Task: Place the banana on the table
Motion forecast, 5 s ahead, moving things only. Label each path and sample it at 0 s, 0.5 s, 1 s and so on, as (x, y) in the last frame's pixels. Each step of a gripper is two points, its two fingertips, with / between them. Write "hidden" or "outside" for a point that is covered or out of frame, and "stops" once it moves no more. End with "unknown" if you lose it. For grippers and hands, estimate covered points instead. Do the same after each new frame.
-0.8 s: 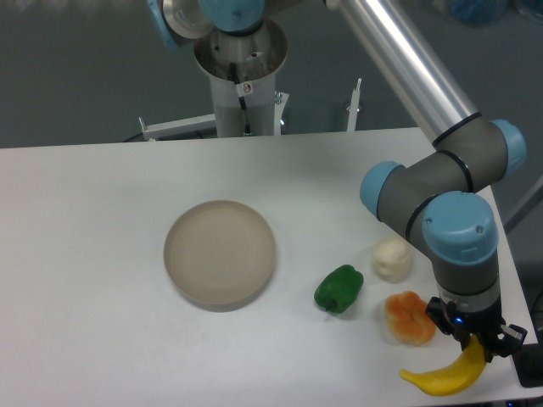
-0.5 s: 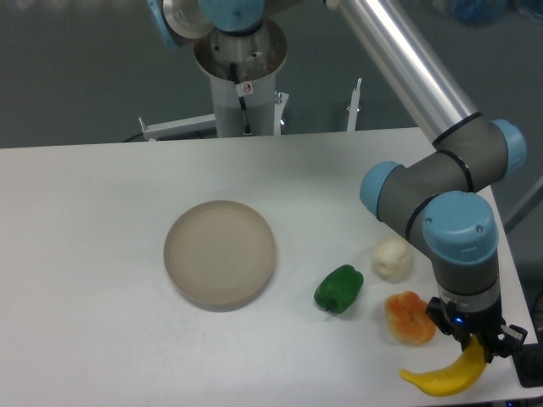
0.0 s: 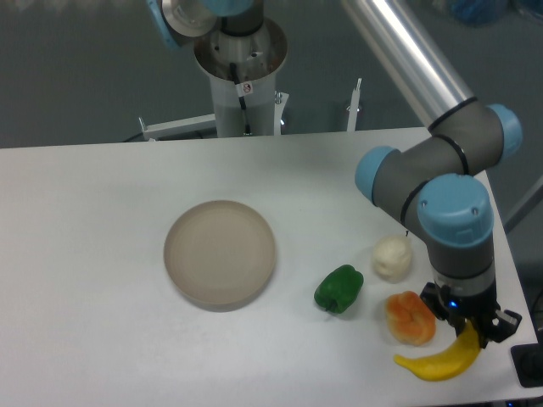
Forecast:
yellow banana: (445, 359) (435, 322) (427, 264) (392, 213) (361, 205) (331, 197) (330, 201) (330, 205) (331, 206) (334, 205) (336, 203)
gripper: (486, 343)/(464, 334) (475, 306)/(455, 298) (465, 253)/(448, 244) (424, 211)/(410, 201) (372, 191)/(360, 182) (357, 190)/(344, 183) (355, 195)/(342, 187) (354, 200)/(342, 191) (356, 201)/(340, 191) (383, 208)/(349, 188) (424, 219)/(382, 199)

